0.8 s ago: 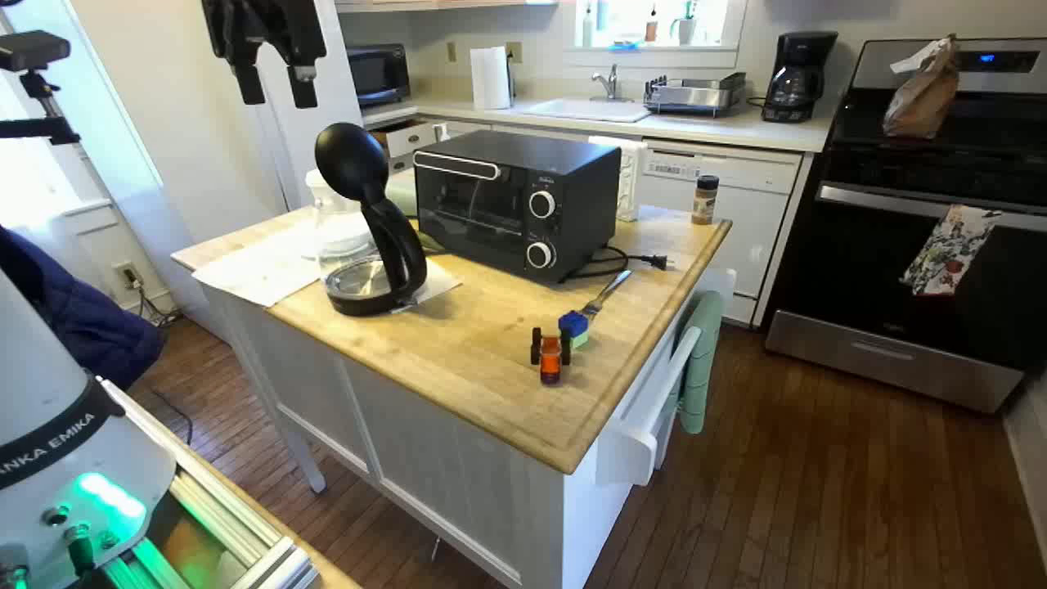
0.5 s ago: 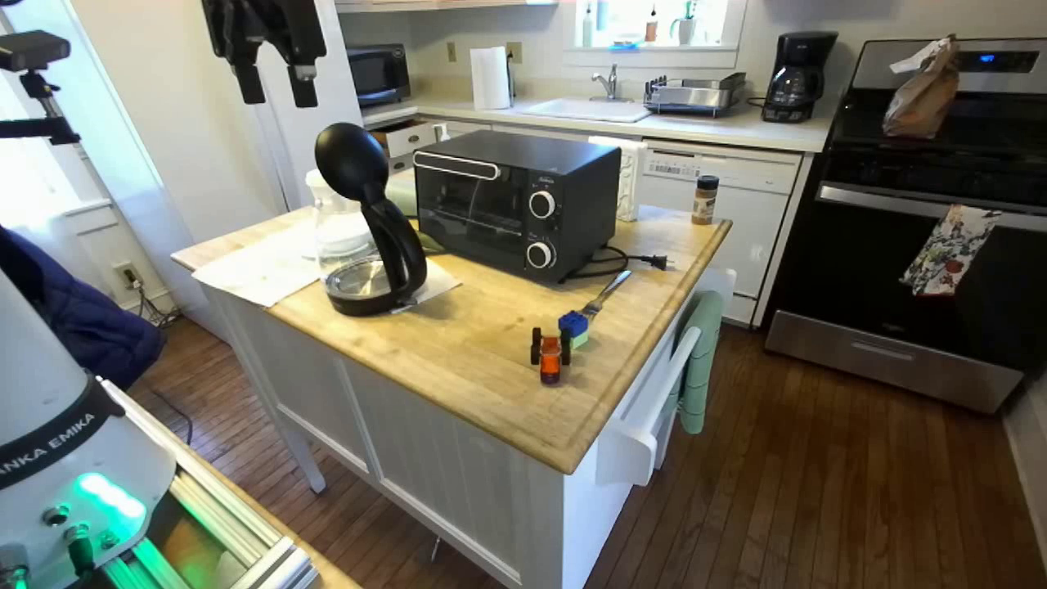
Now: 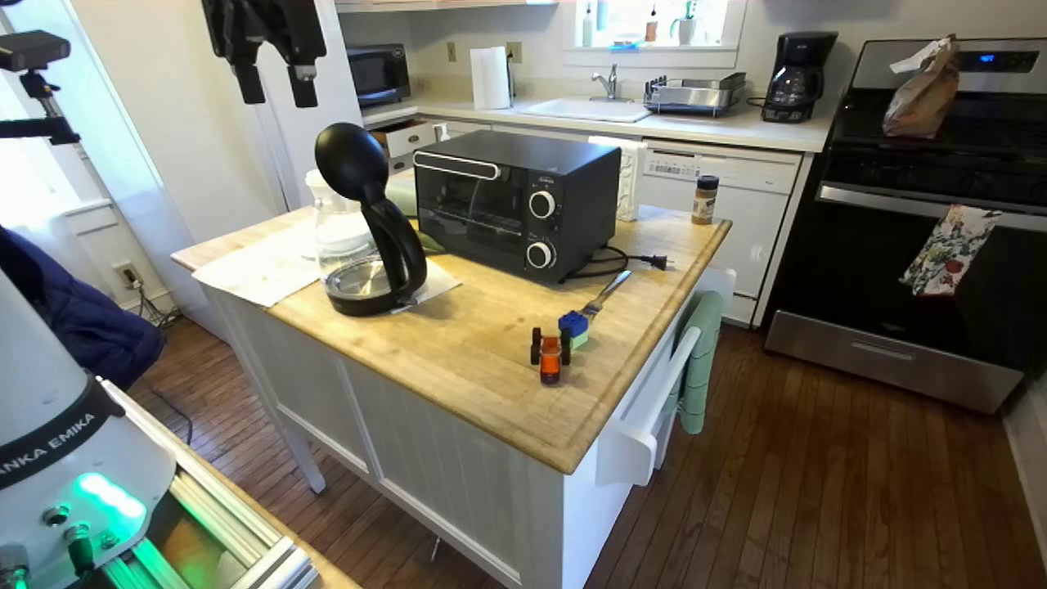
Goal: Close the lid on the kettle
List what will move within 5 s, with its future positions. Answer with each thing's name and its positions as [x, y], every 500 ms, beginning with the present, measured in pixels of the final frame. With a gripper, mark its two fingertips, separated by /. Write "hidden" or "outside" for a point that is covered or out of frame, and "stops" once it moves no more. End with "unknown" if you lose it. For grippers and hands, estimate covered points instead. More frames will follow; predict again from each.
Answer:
black kettle lid: [352, 162] [352, 162] [352, 162] [352, 162] [352, 162] [352, 162] [349, 164] [346, 171] [345, 178] [345, 184] [348, 196]
gripper: [308, 106]/[261, 104] [320, 124]/[291, 108] [326, 130]/[301, 112] [353, 156]/[345, 127] [362, 154]/[363, 135] [365, 136]/[365, 136] [361, 139]/[361, 139] [354, 150]/[354, 150] [350, 162]/[350, 161] [348, 167]/[348, 166] [345, 180]/[345, 180]

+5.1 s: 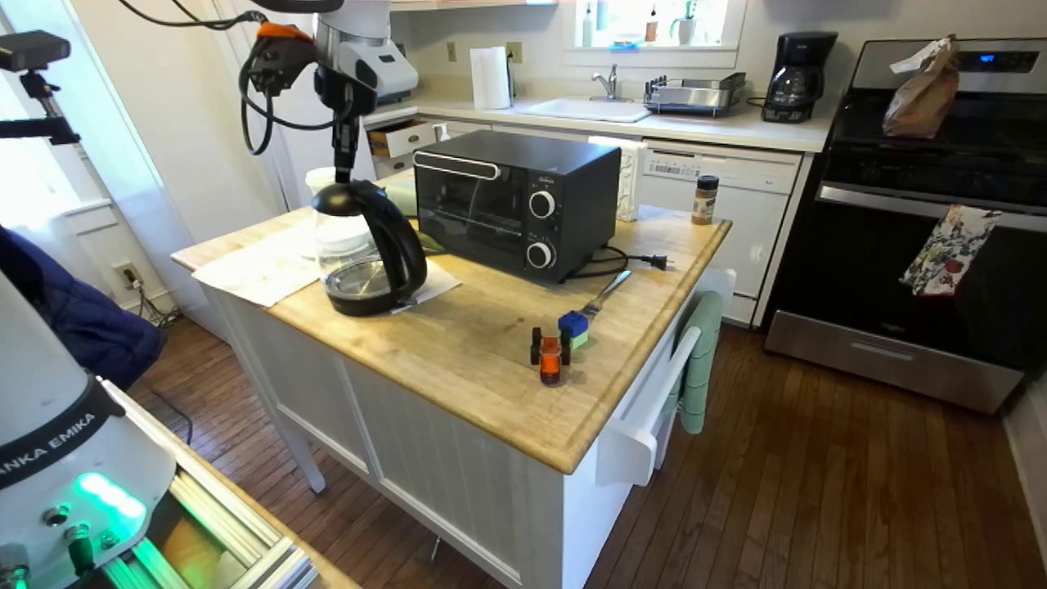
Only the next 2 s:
gripper: [344, 182]/[344, 181] [343, 184]/[343, 184] [346, 183]/[347, 172] [358, 145]/[351, 119] [378, 117]/[353, 94]

